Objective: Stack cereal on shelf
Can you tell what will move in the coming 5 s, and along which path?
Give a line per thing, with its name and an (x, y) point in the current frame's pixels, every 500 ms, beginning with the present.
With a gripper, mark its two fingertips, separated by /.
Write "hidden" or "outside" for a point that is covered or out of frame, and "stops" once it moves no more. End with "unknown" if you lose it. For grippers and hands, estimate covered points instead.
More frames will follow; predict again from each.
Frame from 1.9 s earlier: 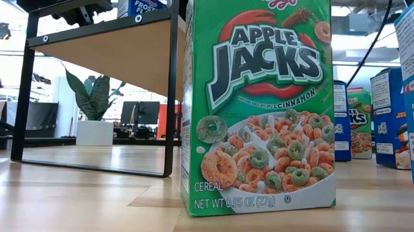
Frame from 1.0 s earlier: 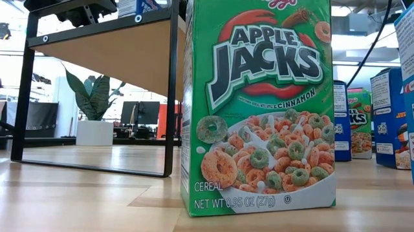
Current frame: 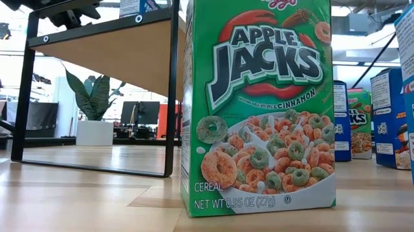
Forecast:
left gripper: (113, 35)/(131, 29) (116, 40)/(132, 35) (119, 43)/(134, 38) stops
right gripper: outside (310, 66)/(336, 64) (323, 84)/(344, 79) (333, 104)/(349, 99) (337, 103)/(348, 98) (340, 101)/(347, 97) (285, 35)/(294, 31) outside outside outside outside

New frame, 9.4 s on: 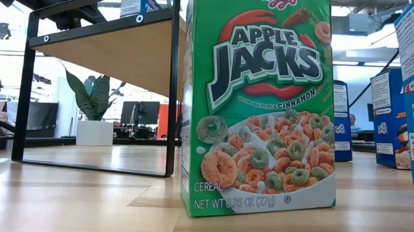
left gripper: (120, 44)/(135, 39) (120, 44)/(135, 39) (120, 44)/(135, 39) (120, 44)/(135, 39) (122, 40)/(136, 35) (128, 20)/(142, 14) outside outside outside outside outside

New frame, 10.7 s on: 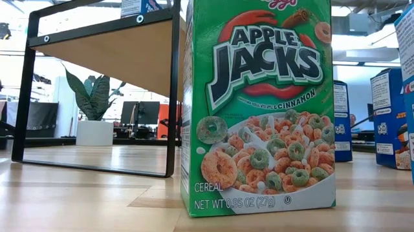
right gripper: outside outside (310, 37)/(334, 49) outside outside outside outside outside outside (401, 23)/(413, 13) (389, 52)/(413, 40)

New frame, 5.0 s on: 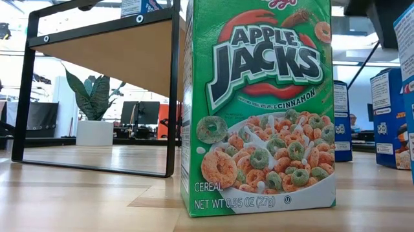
light blue cereal box: (413, 95) (413, 95) (413, 95) (413, 94) (406, 40) (356, 13) hidden hidden hidden hidden hidden
right gripper: (389, 52)/(413, 40) (400, 59)/(413, 49) (408, 59)/(413, 52) (408, 58)/(413, 52) outside outside outside outside outside outside outside

